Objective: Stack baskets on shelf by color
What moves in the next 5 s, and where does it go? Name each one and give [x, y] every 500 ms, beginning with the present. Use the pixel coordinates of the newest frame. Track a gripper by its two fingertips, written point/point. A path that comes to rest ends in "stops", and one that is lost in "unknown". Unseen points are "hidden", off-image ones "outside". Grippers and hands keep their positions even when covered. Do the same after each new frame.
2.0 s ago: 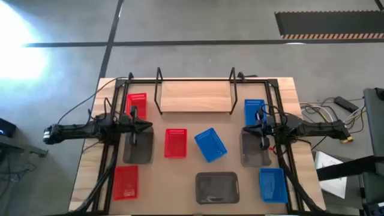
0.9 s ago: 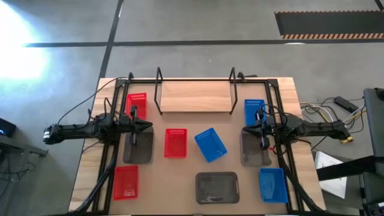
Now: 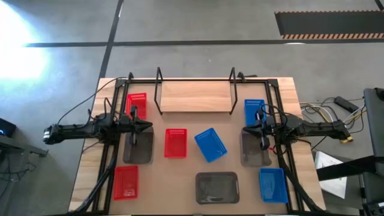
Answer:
blue plastic basket: [211, 145] [211, 145] [211, 145] [211, 145] [211, 145] [211, 145] [211, 145] [208, 132] [210, 117] [216, 102] [220, 93]
robot's right gripper: [242, 130]/[242, 130] [242, 130]/[242, 130] [249, 123]/[249, 123] [242, 117]/[242, 117] [218, 126]/[218, 126] [218, 155]/[215, 149] [216, 160]/[215, 157] [212, 150]/[212, 150] [207, 112]/[207, 112] [215, 105]/[215, 105] [218, 103]/[218, 103]

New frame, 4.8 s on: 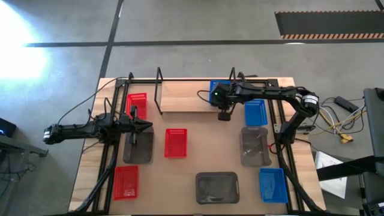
red plastic basket: [176, 143] [176, 143] [176, 143] [176, 143] [175, 141] [174, 135] [173, 129] [180, 115] [195, 92] stops
robot's right gripper: [218, 104]/[218, 104] [219, 106]/[219, 104] [213, 103]/[213, 98] [197, 135]/[197, 131] [181, 155]/[180, 149] [174, 159]/[174, 152] [175, 154]/[175, 154] [180, 117]/[180, 117] [193, 103]/[193, 103] [194, 103]/[194, 103] [197, 103]/[198, 98]

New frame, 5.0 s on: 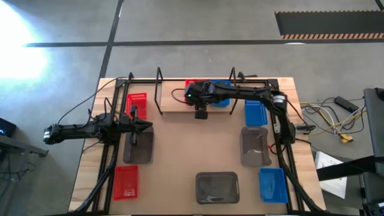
robot's left gripper: [153, 125]/[153, 125] [153, 125]/[153, 125] [153, 125]/[153, 125] [153, 124]/[153, 125] [153, 125]/[153, 125] [153, 125]/[153, 125] [153, 124]/[153, 124] [152, 124]/[152, 124] [151, 120]/[151, 120] [153, 135]/[153, 135] [144, 159]/[144, 163]
robot's right gripper: [197, 103]/[198, 98] [217, 105]/[218, 100] [216, 103]/[216, 103] [216, 103]/[216, 103] [217, 103]/[217, 101] [210, 105]/[211, 100] [194, 146]/[194, 142] [199, 148]/[199, 145] stops

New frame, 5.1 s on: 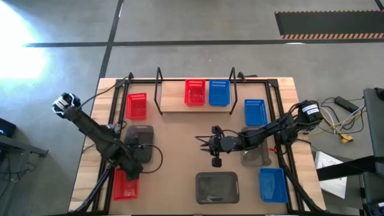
gray translucent basket: [139, 145] [139, 145] [158, 149] [174, 122] [172, 89] [172, 84] [174, 86] [175, 88] stops
robot's left gripper: [142, 158]/[142, 165] [143, 161]/[143, 165] [160, 167]/[160, 167] [175, 145]/[175, 145] [175, 101]/[175, 101] [176, 102]/[176, 102] [177, 102]/[177, 102] [179, 99]/[179, 103] [181, 102]/[181, 104] [183, 98]/[183, 99] [176, 113]/[176, 116]
robot's right gripper: [200, 148]/[200, 146] [200, 150]/[200, 147] [202, 152]/[202, 150] [204, 155]/[204, 154] [204, 155]/[204, 153] [203, 155]/[203, 153] [203, 155]/[203, 153] [203, 155]/[203, 153] [203, 155]/[203, 153] [203, 154]/[203, 152] [208, 152]/[208, 150]

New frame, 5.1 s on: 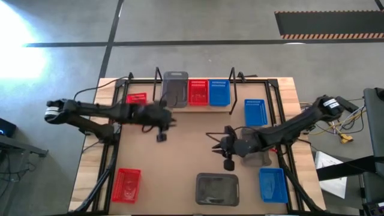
robot's left gripper: [176, 121]/[176, 124] [178, 142]/[178, 145] stops
robot's right gripper: [212, 150]/[212, 148] [244, 124]/[246, 122] [243, 118]/[246, 114] [244, 119]/[247, 116] [244, 119]/[247, 116] [252, 121]/[255, 116] [255, 124]/[257, 119] [254, 127]/[256, 121] [253, 129]/[255, 122] [253, 126]/[254, 122] [253, 125]/[253, 125]

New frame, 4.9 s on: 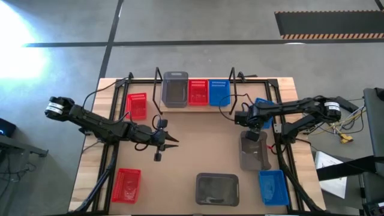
blue plastic basket: [260, 113] [262, 98] [235, 88] [219, 84] [221, 89] stops
robot's left gripper: [179, 141]/[178, 144] [179, 141]/[178, 144] [179, 141]/[178, 144] [179, 141]/[178, 144] [179, 141]/[178, 144] [179, 141]/[178, 144] [179, 141]/[178, 144] [169, 135]/[169, 138] [142, 120]/[143, 125] [142, 114]/[144, 121] [138, 118]/[139, 119]
robot's right gripper: [254, 125]/[254, 125] [252, 109]/[252, 109] [216, 91]/[216, 91] [218, 97]/[218, 97] [218, 100]/[218, 100] [217, 101]/[217, 97] [217, 112]/[217, 108] [202, 144]/[202, 142] [204, 147]/[205, 146] [207, 152]/[207, 150] [208, 155]/[208, 154]

